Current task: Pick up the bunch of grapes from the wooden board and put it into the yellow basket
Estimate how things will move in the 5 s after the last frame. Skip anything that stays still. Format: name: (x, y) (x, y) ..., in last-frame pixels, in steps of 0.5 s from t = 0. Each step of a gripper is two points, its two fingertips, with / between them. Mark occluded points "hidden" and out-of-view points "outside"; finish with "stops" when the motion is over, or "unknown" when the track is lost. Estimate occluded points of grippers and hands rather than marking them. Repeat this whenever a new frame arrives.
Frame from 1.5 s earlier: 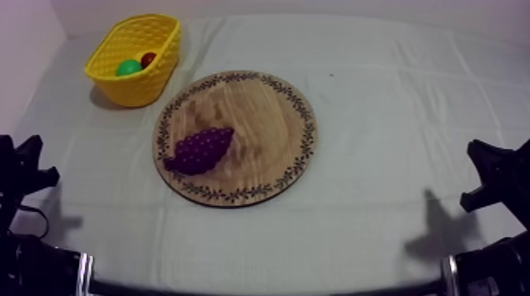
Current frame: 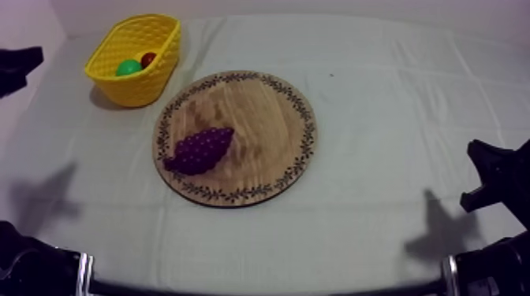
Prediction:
purple bunch of grapes: (200, 151) (200, 151) (200, 151) (200, 151) (200, 151) (200, 151) (198, 151) (182, 149) (131, 135) (104, 64) (113, 25)
robot's left gripper: (43, 61)/(43, 61) (100, 31)/(100, 31) (159, 61)/(159, 61) (178, 104)/(179, 104) (156, 107)/(197, 146) (173, 125)/(209, 164) (188, 130)/(221, 166) (189, 131)/(210, 154) (130, 136)/(153, 162) (99, 52)/(131, 62) (106, 15)/(137, 12)

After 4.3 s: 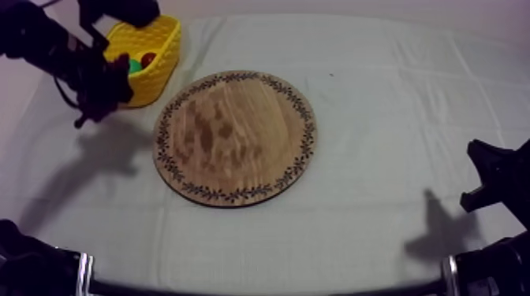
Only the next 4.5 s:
purple bunch of grapes: (104, 91) (105, 24) (125, 26) (132, 43) (140, 62) stops
robot's left gripper: (106, 87)/(134, 105) (100, 22)/(132, 22) (121, 28)/(150, 26) (128, 42)/(156, 41) (106, 30)/(148, 23) outside (23, 16)/(23, 15) (24, 108)/(24, 108) (40, 141)/(41, 141) (40, 142)/(40, 142)

